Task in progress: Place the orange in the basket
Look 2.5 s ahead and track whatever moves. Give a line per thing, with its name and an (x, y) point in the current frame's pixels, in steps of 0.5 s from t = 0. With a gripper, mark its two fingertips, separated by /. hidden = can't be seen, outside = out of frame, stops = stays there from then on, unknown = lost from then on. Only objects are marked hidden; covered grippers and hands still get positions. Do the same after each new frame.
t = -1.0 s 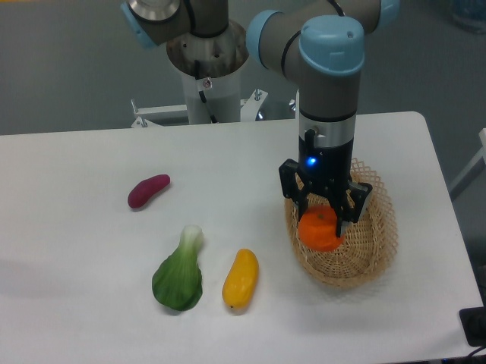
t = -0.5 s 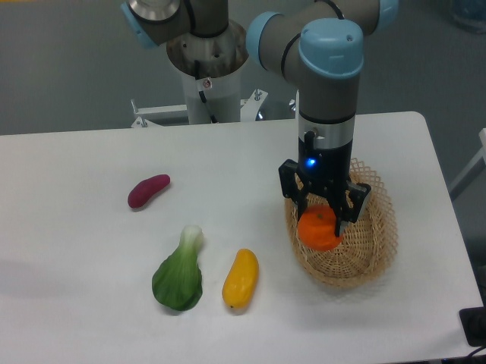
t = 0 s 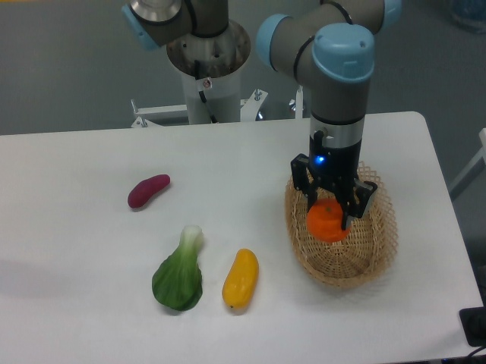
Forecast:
orange: (329, 220) (352, 211) (350, 209) (348, 210) (346, 211) (343, 212)
gripper: (340, 225)/(314, 212) (363, 213)/(340, 200) (360, 213)/(342, 199) (357, 214)/(333, 194) (370, 214)/(338, 189) (389, 215)/(355, 191)

